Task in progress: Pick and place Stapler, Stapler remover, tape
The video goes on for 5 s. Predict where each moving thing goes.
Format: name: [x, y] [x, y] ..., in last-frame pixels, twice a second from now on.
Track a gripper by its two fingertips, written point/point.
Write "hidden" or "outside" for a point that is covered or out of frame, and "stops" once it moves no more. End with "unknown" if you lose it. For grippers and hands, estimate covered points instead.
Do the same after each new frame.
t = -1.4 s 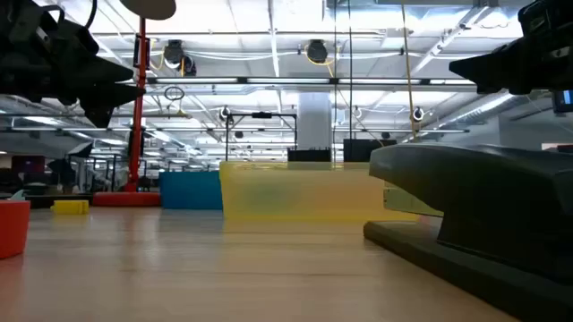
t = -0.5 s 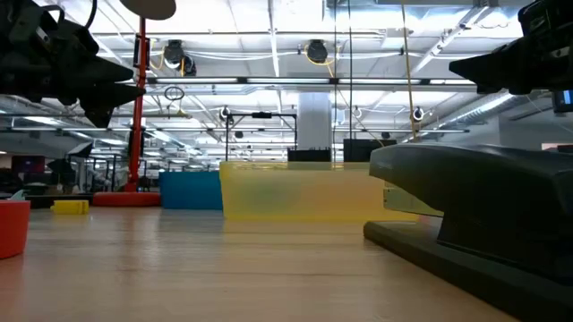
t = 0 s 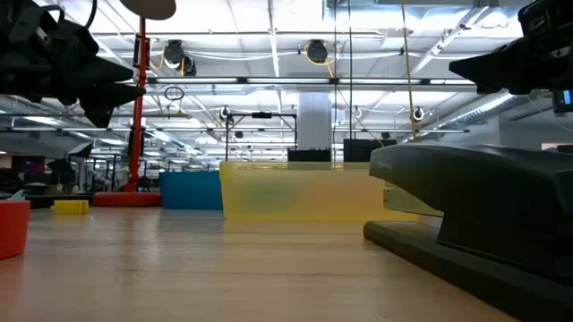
robot's left gripper: [145, 92]/[135, 77] [145, 92]/[135, 77] [145, 92]/[135, 77] [145, 92]/[135, 77] [145, 88]/[136, 72] [133, 15]/outside [136, 43]/[121, 16] [137, 53]/[122, 27] [136, 75]/[123, 50] [139, 77]/[127, 54] [139, 78]/[129, 54]
robot's right gripper: [450, 92]/[450, 92] [450, 92]/[450, 92] [450, 89]/[450, 89] [449, 65]/[448, 65] [448, 65]/[448, 66] [449, 62]/[448, 63] outside outside outside outside outside

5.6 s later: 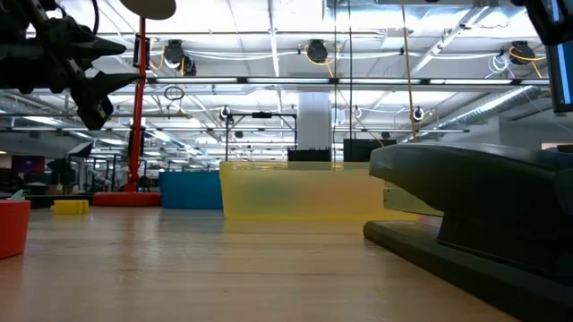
black stapler: [488, 222] [488, 222] [488, 222] [488, 222] [488, 222] [488, 222] [488, 222] [480, 230] [469, 235] [433, 201] [353, 115]
robot's left gripper: [138, 77]/[127, 52] [134, 73]/[120, 49] [133, 77]/[119, 52] [124, 79]/[107, 53] stops
robot's right gripper: outside outside/[499, 13] outside outside/[404, 4] outside/[480, 23] [414, 91]/[510, 123] [421, 149]/[512, 169] [419, 242]/[527, 259] [351, 268]/[458, 300] [360, 275]/[454, 301] [331, 183]/[384, 205]

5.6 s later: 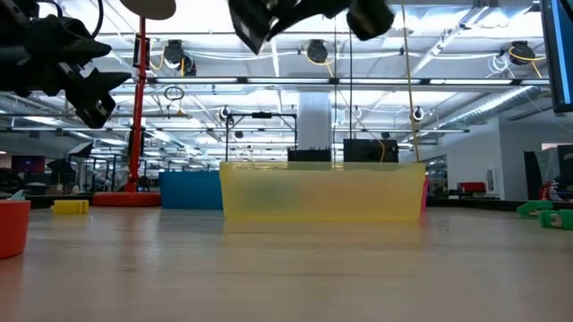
black stapler: [257, 13] [262, 53] [267, 94] [263, 91] [244, 68] [255, 74] [265, 73] [268, 68] stops
robot's left gripper: [129, 78]/[113, 54] [143, 84]/[134, 63] [150, 85]/[148, 66] [146, 60]/[144, 39] [153, 54]/[150, 32] [203, 17]/outside [239, 27]/[240, 7] [240, 34]/[239, 16] [252, 45]/[250, 16] [264, 51]/[263, 20] [266, 46]/[266, 22]
robot's right gripper: [248, 22]/[266, 41] [253, 69]/[263, 81] [267, 95]/[275, 102] [261, 93]/[267, 99] [241, 68]/[246, 77] [259, 85]/[261, 94] [271, 83]/[272, 93] [277, 83]/[278, 93] stops

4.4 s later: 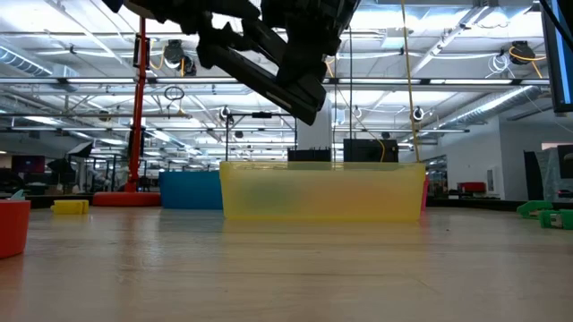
black stapler: [269, 69] [268, 69] [264, 68] [255, 75] [244, 83] [226, 95] [241, 127] [248, 153] [250, 165] hidden hidden
robot's left gripper: [261, 51]/[260, 19] [266, 46]/[266, 20] [264, 45]/[264, 29] [260, 53]/[260, 38] [242, 51]/[243, 37] [230, 74]/[235, 70] [242, 110]/[247, 107] [251, 139]/[255, 136] [255, 149]/[257, 147] [242, 167]/[245, 167] [238, 136]/[242, 134]
robot's right gripper: [279, 86]/[279, 95] [278, 85]/[279, 95] [274, 83]/[276, 93] [273, 79]/[275, 94] [283, 81]/[284, 99] [307, 73]/[308, 89] [321, 58]/[322, 67] [325, 61]/[328, 70] stops

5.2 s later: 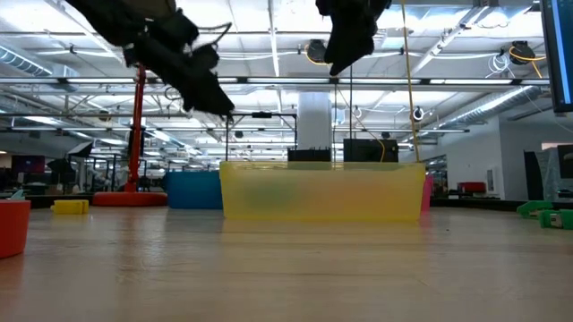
robot's left gripper: [230, 112]/[234, 106] [199, 75]/[197, 62] [186, 48]/[178, 34] [199, 16]/[194, 0] [222, 33]/[220, 19] [194, 49]/[191, 38] [152, 65]/[147, 53] [150, 75]/[144, 64] stops
robot's right gripper: [327, 66]/[333, 76] [354, 42]/[363, 61] [514, 17]/[536, 31] outside outside outside outside outside outside outside outside

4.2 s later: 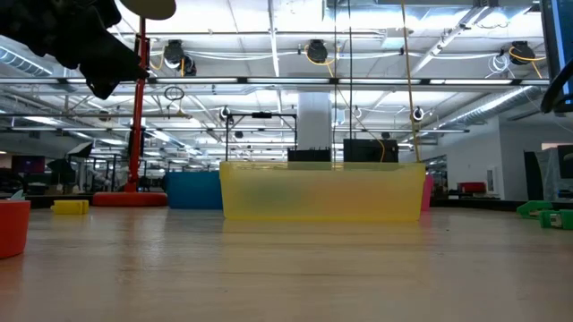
pale green stapler: hidden hidden hidden hidden hidden hidden hidden hidden [530, 129] [430, 114] [330, 99]
robot's left gripper: [149, 76]/[144, 64] [149, 76]/[144, 64] [149, 76]/[144, 64] [151, 77]/[146, 66] [151, 77]/[146, 66] [151, 77]/[146, 66] [151, 77]/[146, 66] [154, 67]/[149, 55] [155, 44]/[147, 29] [172, 31]/[168, 18] [209, 40]/[208, 27]
robot's right gripper: outside outside outside outside outside outside outside outside [569, 130]/outside [385, 140]/[395, 147] [319, 95]/[326, 105]

